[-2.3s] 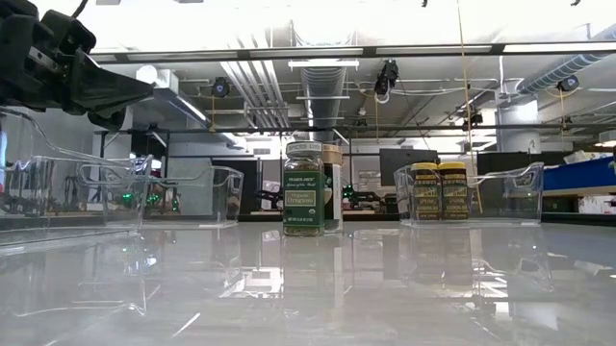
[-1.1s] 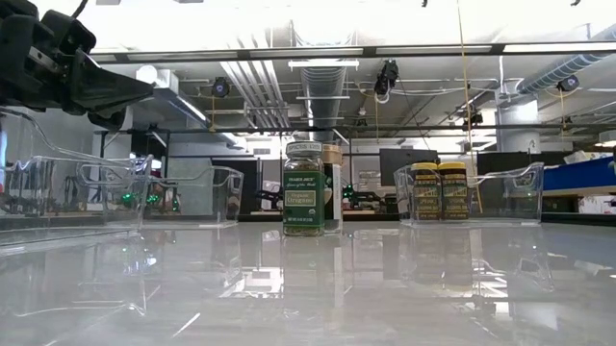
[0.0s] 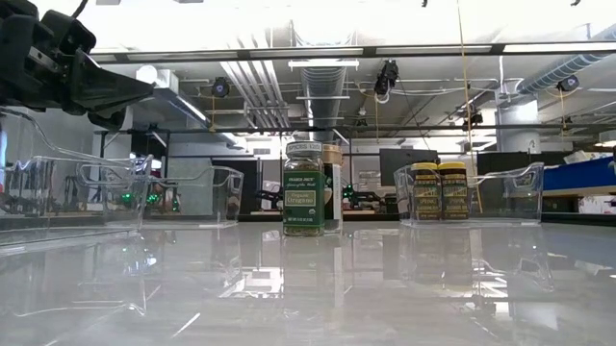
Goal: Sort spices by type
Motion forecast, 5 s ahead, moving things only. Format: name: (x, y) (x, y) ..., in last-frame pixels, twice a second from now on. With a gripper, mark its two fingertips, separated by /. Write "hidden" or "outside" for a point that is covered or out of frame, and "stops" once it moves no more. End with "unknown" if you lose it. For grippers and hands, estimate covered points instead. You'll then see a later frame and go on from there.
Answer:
green-labeled oregano jar: (304, 189) (304, 189) (304, 189) (304, 189) (304, 189) (304, 189) (304, 189) (304, 189) (305, 189) (316, 188) (319, 188)
robot's left gripper: (150, 91)/(150, 91) (150, 91)/(150, 91) (150, 91)/(150, 91) (150, 90)/(150, 90) (150, 46)/(150, 46) (173, 26)/(169, 20) (241, 91)/(232, 78) (285, 127)/(279, 122) (292, 151)/(288, 147) (312, 156)/(308, 155) (327, 146)/(320, 146)
robot's right gripper: outside outside outside outside/(379, 15) (328, 3)/(319, 30) (316, 33)/(318, 43) (365, 63)/(364, 75) (380, 60)/(376, 70) (397, 63)/(387, 72) (403, 63)/(393, 73) (411, 66)/(400, 76)

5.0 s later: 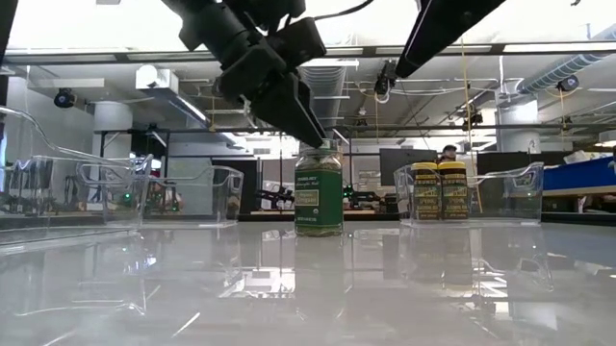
green-labeled oregano jar: (319, 188) (320, 188) (320, 188) (319, 188) (318, 188) hidden hidden hidden hidden hidden (19, 133)
robot's left gripper: (327, 146)/(320, 146) (338, 132)/(327, 131) (331, 134)/(302, 140) (341, 160)/(307, 167) (337, 170)/(307, 178) (328, 171)/(311, 175) (267, 66)/(241, 54) outside outside (35, 83)/outside (38, 128)/(6, 120)
robot's right gripper: (411, 66)/(400, 76) (417, 75)/(407, 84) (415, 77)/(406, 86) (411, 81)/(404, 89) (419, 87)/(411, 92) (419, 87)/(412, 92) (416, 85)/(410, 91) (392, 66)/(394, 82) (386, 61)/(390, 81) (381, 56)/(386, 78) (379, 55)/(385, 78)

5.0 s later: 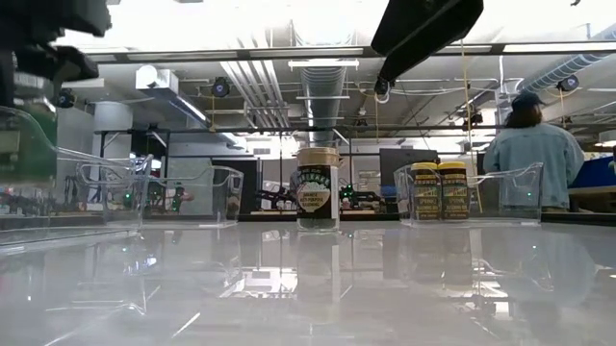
green-labeled oregano jar: (19, 133) (15, 147) (10, 162) (7, 174) (7, 174) (6, 174) (4, 175) stops
robot's left gripper: (38, 128)/(6, 120) (26, 158)/outside (21, 165)/outside (17, 170)/outside (19, 170)/outside (19, 170)/outside (19, 172)/outside (14, 172)/outside (7, 171)/outside (23, 123)/outside (48, 122)/(1, 109)
robot's right gripper: (379, 55)/(385, 78) (381, 65)/(386, 86) (382, 75)/(387, 94) stops

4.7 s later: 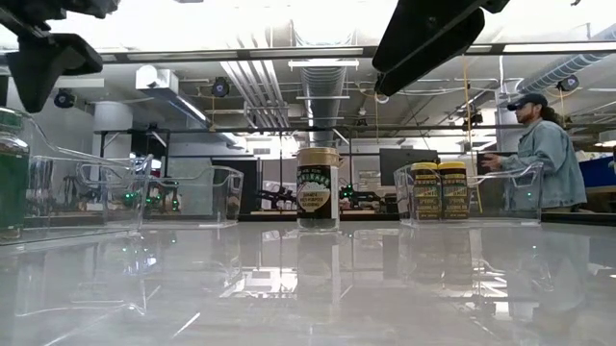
robot's left gripper: (30, 113)/outside (66, 122)/(27, 117) (91, 129)/(65, 126) (68, 149)/(39, 144) (54, 148)/(22, 140) (41, 148)/(7, 136) (37, 148)/(1, 136) (44, 138)/(12, 129) (55, 8)/outside outside outside
robot's right gripper: (380, 71)/(385, 92) (380, 71)/(385, 92) (380, 71)/(384, 91) (383, 70)/(386, 91) (383, 70)/(386, 91) (383, 70)/(386, 91) (383, 70)/(386, 91) (383, 70)/(386, 91) (384, 69)/(388, 91) (387, 55)/(391, 85) (374, 38)/(372, 69)

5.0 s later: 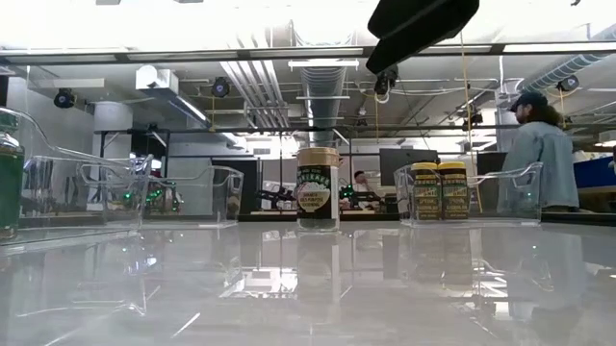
robot's right gripper: (374, 38)/(372, 69) (359, 37)/(347, 56) (351, 46)/(327, 50) (313, 31)/(291, 42) (321, 43)/(295, 53) (320, 44)/(295, 54) (320, 44)/(295, 54) stops

